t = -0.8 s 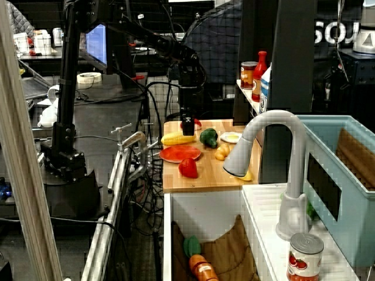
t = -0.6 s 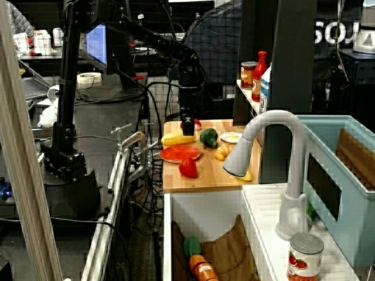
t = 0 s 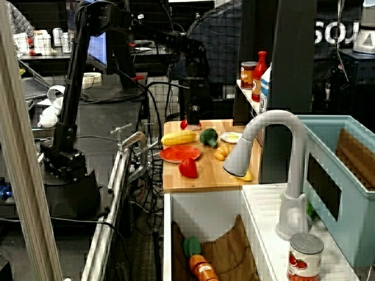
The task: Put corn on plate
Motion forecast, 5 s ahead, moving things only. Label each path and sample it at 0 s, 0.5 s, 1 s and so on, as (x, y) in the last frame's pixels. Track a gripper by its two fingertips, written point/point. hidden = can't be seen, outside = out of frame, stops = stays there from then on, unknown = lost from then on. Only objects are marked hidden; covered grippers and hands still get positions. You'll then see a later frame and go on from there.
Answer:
yellow corn cob: (179, 138) (179, 138) (179, 138) (179, 138) (179, 138) (186, 138) (186, 138) (189, 131) (196, 108) (189, 122) (183, 135)
black robot gripper: (193, 125)/(193, 119) (187, 109)/(187, 104) (176, 122)/(177, 116) (171, 135)/(171, 128) (168, 137)/(169, 130) (182, 140)/(182, 133) (182, 145)/(182, 136) (184, 137)/(184, 130) (190, 111)/(190, 105) (183, 122)/(183, 116) (175, 134)/(175, 126)

